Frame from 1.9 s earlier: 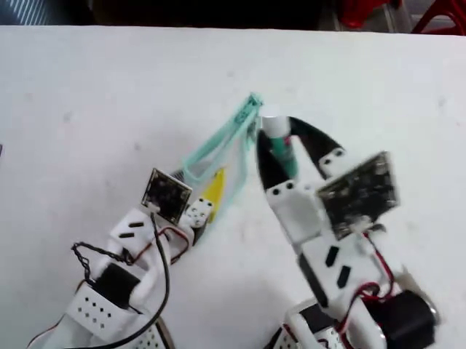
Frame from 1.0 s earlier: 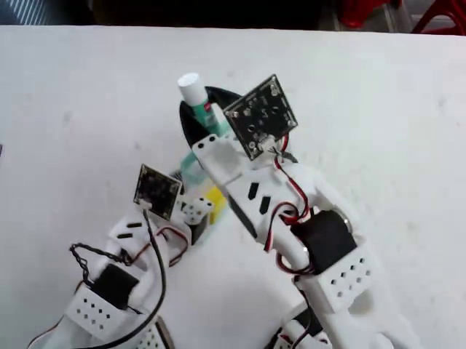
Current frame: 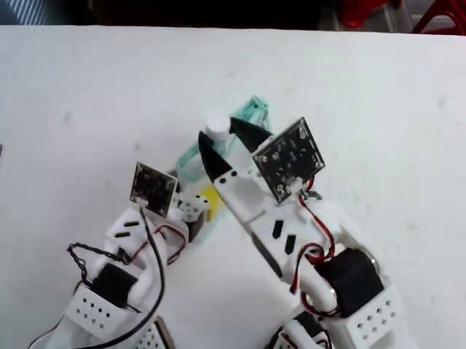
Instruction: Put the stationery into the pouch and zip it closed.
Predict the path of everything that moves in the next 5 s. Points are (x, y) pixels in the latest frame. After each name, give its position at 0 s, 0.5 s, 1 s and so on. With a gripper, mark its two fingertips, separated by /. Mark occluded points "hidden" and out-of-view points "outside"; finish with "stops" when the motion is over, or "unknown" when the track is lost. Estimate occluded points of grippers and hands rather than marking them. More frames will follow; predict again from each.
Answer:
clear pouch with teal zipper: (219, 167) (217, 164) (216, 164) (221, 165) (222, 164) (229, 165) (228, 149) (239, 169) (244, 177) (246, 181) (246, 182)
left gripper: (204, 165)/(217, 179) (203, 163)/(216, 177) (204, 161)/(221, 171) (214, 168)/(232, 183) (217, 166)/(235, 179) (204, 178)/(239, 195) (183, 162)/(227, 179) (191, 152)/(228, 171) (197, 155)/(233, 178) (202, 161)/(237, 186) (197, 174)/(225, 206)
right gripper: (201, 132)/(230, 117) (200, 135)/(226, 122) (214, 119)/(261, 90) (222, 135)/(258, 116) (230, 139)/(251, 127) (233, 142)/(245, 135) (235, 144)/(245, 135) (243, 164)/(251, 154) (247, 174)/(254, 163) (250, 181)/(255, 169) (250, 182)/(253, 170)

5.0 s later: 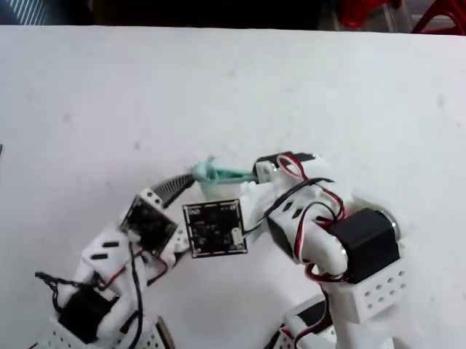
clear pouch with teal zipper: (246, 182) (243, 179) (241, 177) (244, 179) (247, 182) (257, 182) (263, 180) (256, 177) stops
left gripper: (197, 174)/(225, 207) (186, 164)/(219, 186) (176, 154)/(213, 169) (170, 148)/(208, 162) (164, 142)/(203, 155) (188, 171)/(223, 200) (203, 195)/(237, 228) (202, 190)/(240, 212) (204, 190)/(235, 215) (201, 191)/(226, 213) (197, 189)/(218, 206)
right gripper: (250, 182)/(253, 170) (248, 180)/(252, 169) (247, 180)/(251, 168) (248, 181)/(252, 169) (250, 182)/(253, 170) (254, 178)/(258, 166) (253, 169)/(257, 156) (242, 160)/(246, 147) (249, 152)/(253, 139) stops

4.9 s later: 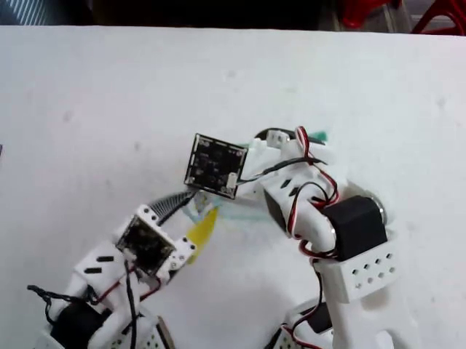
clear pouch with teal zipper: (258, 178) (254, 180) (251, 182) (250, 186) (252, 192) (254, 198) (252, 203) (253, 203) (255, 201) (254, 207) (252, 216)
left gripper: (197, 190)/(218, 207) (199, 182)/(221, 202) (200, 174)/(224, 196) (202, 171)/(229, 191) (202, 172)/(233, 188) (204, 174)/(233, 193) (204, 177)/(231, 204) (207, 181)/(229, 210) (210, 188)/(227, 214) (205, 194)/(222, 221) (192, 200)/(215, 229)
right gripper: (250, 153)/(255, 140) (249, 163)/(253, 151) (248, 174)/(252, 161) (249, 185)/(252, 172) (255, 193)/(256, 178) (253, 198)/(251, 183) (242, 207)/(239, 194) (234, 202)/(233, 189) (228, 196)/(228, 182) (222, 207)/(220, 191) (218, 226)/(212, 206)

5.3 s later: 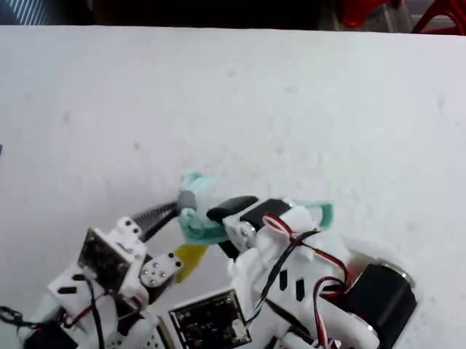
clear pouch with teal zipper: (251, 222) (248, 225) (249, 229) (248, 222) (245, 212) (242, 207) (243, 207) (241, 205) (237, 199) (235, 202) (234, 204)
left gripper: (185, 204)/(211, 234) (183, 205)/(209, 237) (190, 214)/(219, 249) (199, 219)/(216, 239) (208, 214)/(220, 228) (212, 210)/(223, 223) (212, 209)/(223, 222) (213, 209)/(224, 221) (213, 207)/(224, 219) (211, 206)/(237, 228) (210, 205)/(248, 236)
right gripper: (216, 238)/(208, 214) (218, 241)/(210, 216) (220, 246)/(211, 221) (218, 244)/(212, 220) (212, 236)/(214, 203) (205, 226)/(212, 192) (205, 224)/(212, 193) (221, 206)/(234, 177) (245, 176)/(267, 148) (234, 186)/(256, 154) (223, 196)/(246, 160)

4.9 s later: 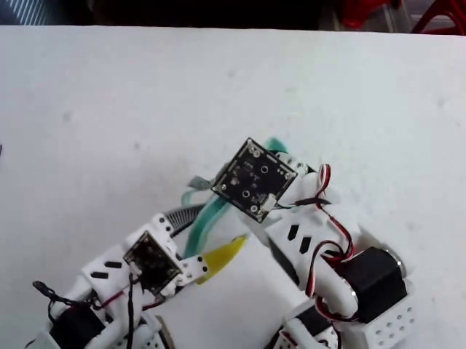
clear pouch with teal zipper: (234, 204) (233, 205) (230, 205) (231, 203) (230, 202) (228, 203) (224, 201) (216, 195) (183, 171) (181, 188) (180, 196)
left gripper: (210, 205)/(248, 235) (212, 204)/(249, 239) (211, 203)/(228, 221) (212, 202)/(226, 208) (213, 202)/(227, 208) (212, 202)/(225, 209) (208, 197)/(221, 205) (199, 186)/(213, 191) (186, 163)/(199, 172) (220, 183)/(226, 202) (225, 200)/(231, 218)
right gripper: (225, 195)/(248, 159) (216, 200)/(238, 162) (212, 200)/(234, 162) (236, 182)/(260, 149) (236, 178)/(266, 147) (221, 180)/(249, 159) (215, 177)/(233, 164) (229, 166)/(260, 149) (247, 159)/(280, 143) (233, 171)/(261, 154) (208, 183)/(229, 167)

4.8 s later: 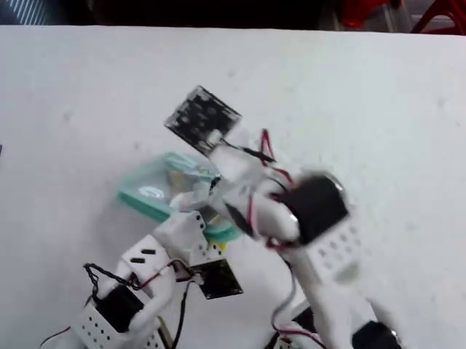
clear pouch with teal zipper: (180, 196) (181, 196) (183, 195) (185, 194) (209, 196) (219, 203) (217, 207) (220, 205) (224, 202) (229, 199) (232, 197)
left gripper: (224, 199)/(231, 217) (226, 200)/(232, 218) (228, 199)/(233, 215) (229, 198)/(234, 212) (218, 177)/(228, 188) (219, 185)/(239, 204) (211, 193)/(236, 210) (208, 194)/(228, 204) (208, 194)/(224, 199) stops
right gripper: (211, 185)/(233, 166) (204, 181)/(222, 169) (214, 168)/(229, 158) (225, 156)/(237, 148) (225, 148)/(243, 140) (217, 143)/(236, 133) (210, 146)/(228, 135) (227, 135)/(246, 126) (254, 122)/(273, 115) (282, 110)/(299, 105) (309, 98)/(324, 95)

